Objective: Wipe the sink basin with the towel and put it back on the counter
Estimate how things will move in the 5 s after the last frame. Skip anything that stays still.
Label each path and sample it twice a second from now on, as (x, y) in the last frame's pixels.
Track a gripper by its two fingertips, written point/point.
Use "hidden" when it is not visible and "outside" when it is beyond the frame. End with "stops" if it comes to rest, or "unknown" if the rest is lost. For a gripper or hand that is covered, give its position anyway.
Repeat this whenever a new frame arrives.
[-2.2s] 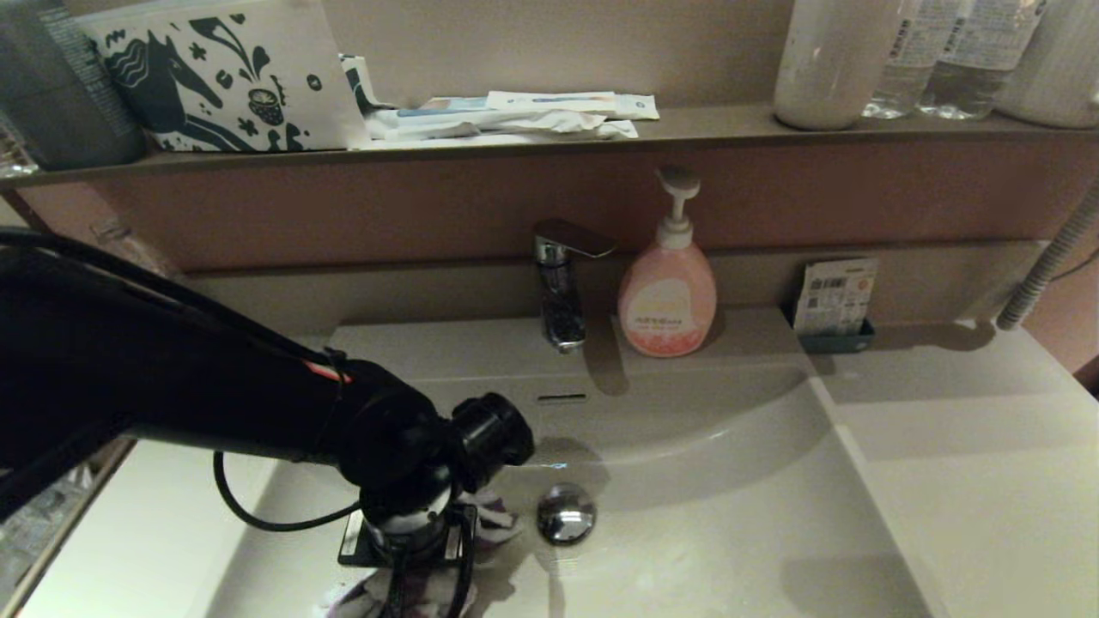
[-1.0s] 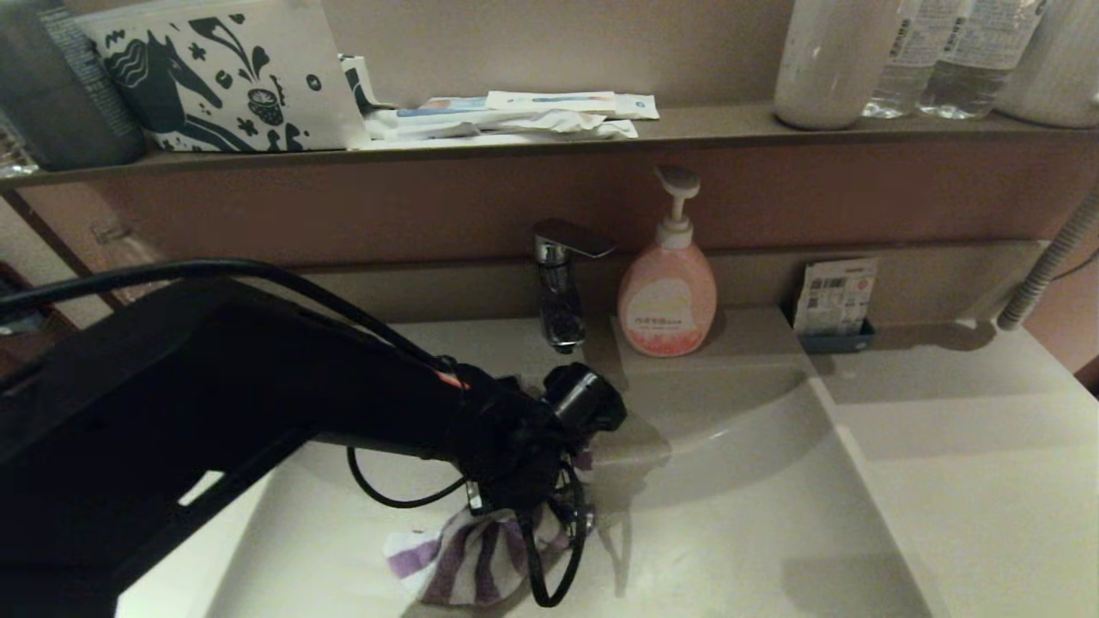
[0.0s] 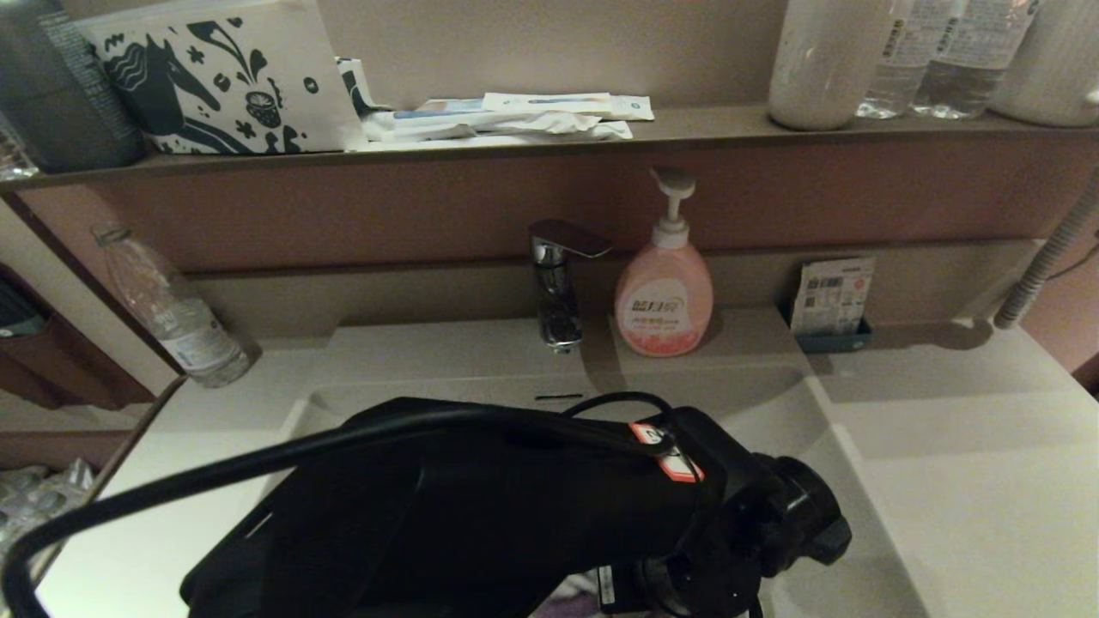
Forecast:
purple and white striped towel: (604, 591) (500, 593) (428, 562) (402, 483) (379, 400) (381, 377) (391, 375) (412, 372) (453, 366) (478, 364) (498, 364)
robot's left gripper: (636, 575)/(653, 574) outside outside (391, 466)/(412, 465) (346, 361)/(366, 357) (379, 310)/(396, 306) (369, 325)/(384, 322) (417, 343)/(430, 341) (475, 353)/(488, 352) (520, 354)/(533, 353) (548, 355)/(561, 354)

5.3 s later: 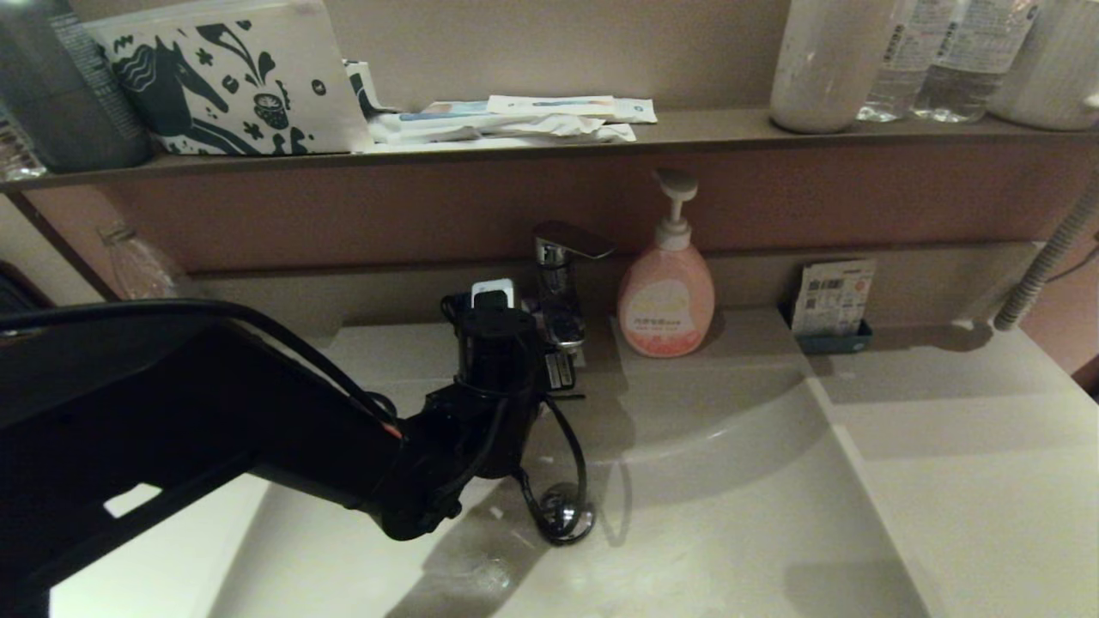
purple and white striped towel: (512, 364) (452, 373) (383, 370) (385, 367) (468, 364) (511, 369) (469, 374) (368, 369) (301, 361) (235, 353) (174, 367)
robot's left gripper: (539, 359)/(552, 359) (447, 358)/(459, 356) (361, 356)/(373, 353) (383, 351)/(395, 349) (485, 344)/(497, 343) (532, 350)/(544, 350) (466, 362)/(478, 360) (363, 345)/(374, 342) (328, 332)/(341, 328) (242, 314)/(260, 310) (77, 297)/(101, 291)

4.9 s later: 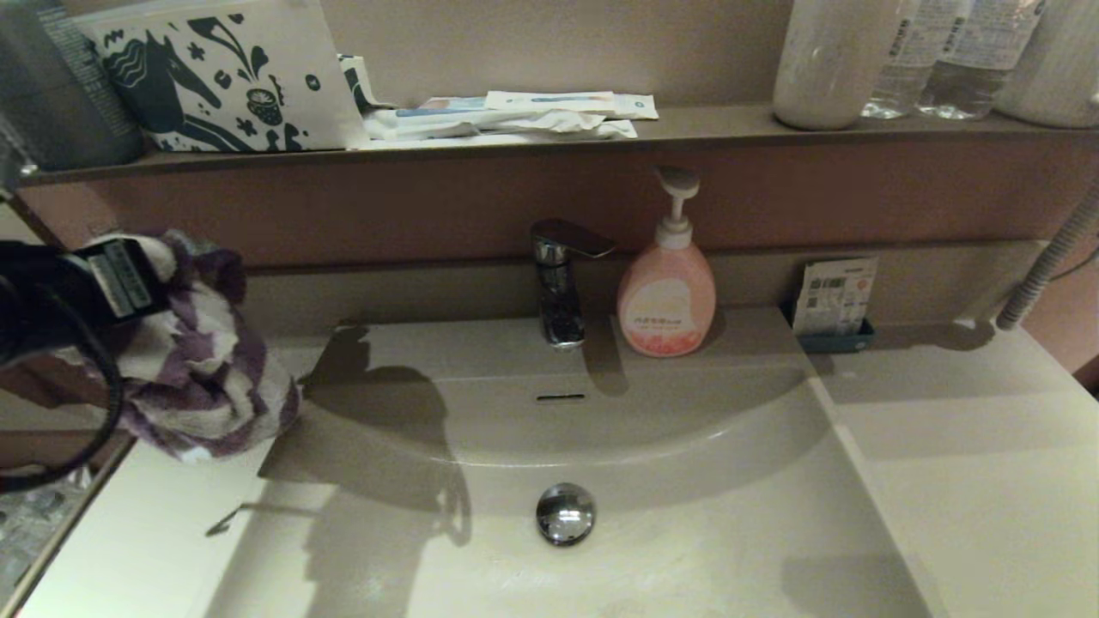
purple and white striped towel: (186, 347) (143, 423) (173, 471) (207, 472) (232, 446) (247, 414) (255, 401) (253, 404) (230, 444) (219, 454) (207, 463)
robot's left gripper: (131, 294)/(154, 288) (65, 362)/(88, 356) (151, 447)/(170, 442) (230, 449)/(246, 445) (269, 415)/(282, 412) (282, 389)/(294, 386) (288, 362)/(300, 359) (283, 360)/(295, 356) (236, 413)/(250, 407) (176, 498)/(192, 490) (181, 487)/(197, 480)

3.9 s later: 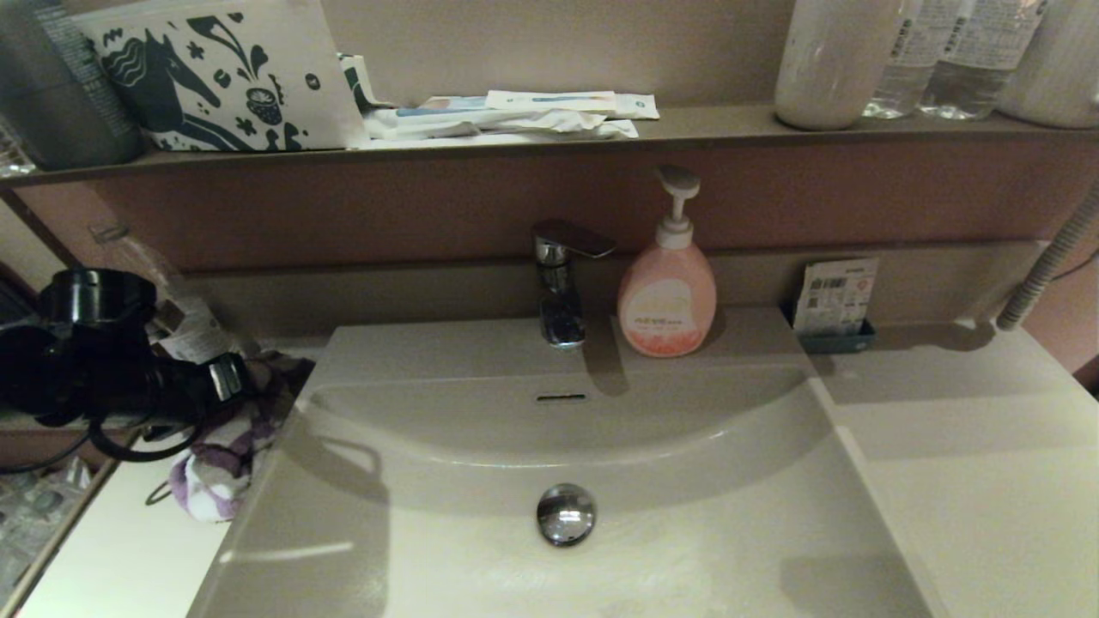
purple and white striped towel: (232, 443) (220, 452) (208, 462) (197, 470) (197, 469) (179, 495) (163, 526) (200, 493) (243, 435) (257, 408) (252, 415)
robot's left gripper: (244, 402)/(257, 397) (186, 489)/(202, 481) (175, 494)/(191, 487) (210, 445)/(224, 439) (230, 434)/(243, 429) (169, 503)/(185, 496) (176, 532)/(192, 525) (241, 466)/(255, 460) (297, 400)/(308, 395) (308, 365)/(318, 360) (303, 362)/(314, 357)

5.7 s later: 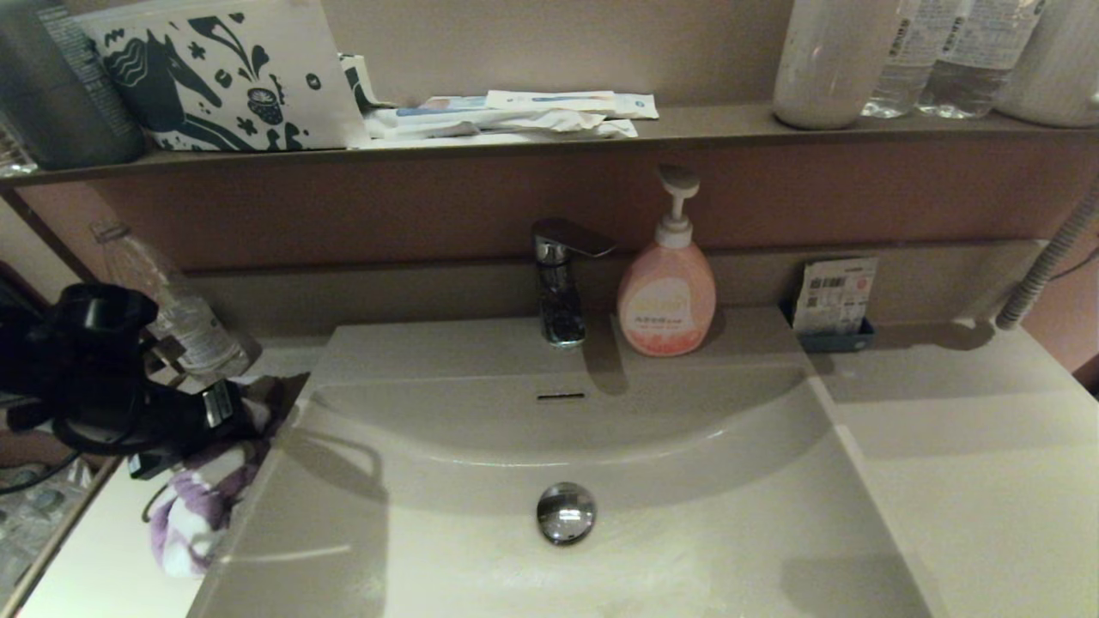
purple and white striped towel: (209, 481) (161, 518) (140, 495) (119, 527) (128, 542) (141, 548) stops
robot's left gripper: (240, 451)/(253, 443) (147, 503)/(164, 494) (113, 441)/(132, 434) (81, 482)/(102, 474) (45, 538)/(99, 515) (15, 539)/(112, 502) (157, 441)/(160, 441) (183, 479)/(186, 479) outside outside outside

